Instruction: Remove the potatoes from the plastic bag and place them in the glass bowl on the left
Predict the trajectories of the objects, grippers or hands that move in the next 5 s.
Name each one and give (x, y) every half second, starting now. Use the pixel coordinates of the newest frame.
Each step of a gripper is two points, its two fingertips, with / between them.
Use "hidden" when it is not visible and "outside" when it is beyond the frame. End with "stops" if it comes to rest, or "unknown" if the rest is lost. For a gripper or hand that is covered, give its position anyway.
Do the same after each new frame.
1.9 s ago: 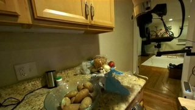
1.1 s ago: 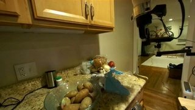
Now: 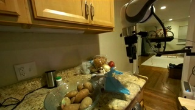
gripper: (135, 59)/(132, 62) (134, 59)/(131, 62) (131, 62)/(128, 65) (127, 69)/(123, 73) (122, 72)/(119, 76) (122, 73)/(118, 77) (122, 76)/(119, 81) (117, 79)/(114, 84) (114, 76)/(111, 81) (113, 74)/(110, 78) (113, 75)/(110, 79)

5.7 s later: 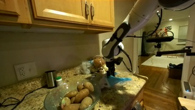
blue and clear plastic bag: (114, 79) (114, 79) (114, 80) (115, 83) (115, 84) stops
gripper: (114, 76)/(112, 80) (113, 78)/(111, 80) (112, 79)/(111, 82) (115, 81)/(115, 83) (116, 81)/(115, 84) (114, 78)/(113, 82) (118, 80)/(117, 85) (121, 79)/(120, 83) (117, 78)/(114, 83) (114, 79)/(110, 84) (112, 80)/(108, 85)

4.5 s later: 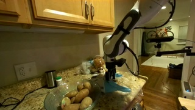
brown potato: hidden hidden hidden (113, 83) (113, 83) (114, 82) (115, 83) (117, 84) (117, 82) (116, 78) (114, 72)
gripper: (114, 79)/(110, 84) (112, 80)/(108, 85) (112, 83)/(108, 88) (114, 83)/(110, 89) (115, 81)/(111, 86) (114, 82)/(112, 86) (114, 82)/(112, 86) (118, 83)/(116, 87) (119, 82)/(118, 85) (118, 76)/(117, 79) (116, 70)/(115, 72)

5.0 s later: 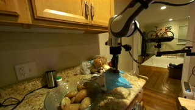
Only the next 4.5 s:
brown potato: (114, 72) (110, 68) (105, 69) (98, 73) (85, 75) (72, 87) (74, 99) (78, 97) stops
gripper: (116, 70)/(115, 72) (113, 66)/(112, 69) (108, 67)/(107, 69) (101, 71)/(100, 74) (89, 72)/(90, 76) (69, 67)/(68, 70) (94, 63)/(94, 66) (108, 62)/(108, 63) stops

